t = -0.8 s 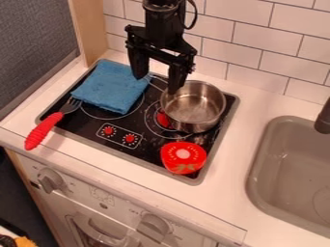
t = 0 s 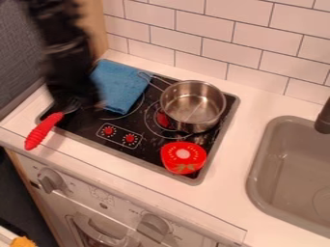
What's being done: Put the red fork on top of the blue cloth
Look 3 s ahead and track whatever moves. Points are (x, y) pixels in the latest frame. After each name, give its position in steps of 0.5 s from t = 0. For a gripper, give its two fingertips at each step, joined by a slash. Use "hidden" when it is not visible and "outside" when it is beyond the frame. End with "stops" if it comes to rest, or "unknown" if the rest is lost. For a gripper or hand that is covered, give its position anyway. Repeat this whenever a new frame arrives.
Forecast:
red-handled fork: (51, 123) (51, 123) (51, 123) (48, 87) (73, 73) (101, 72) (108, 90)
black robot gripper: (59, 105)/(92, 115) (32, 128)/(62, 143) (37, 132)/(54, 142) (35, 97)/(53, 106) (60, 84)/(76, 92) (86, 78)/(104, 87) (90, 80)/(118, 91)

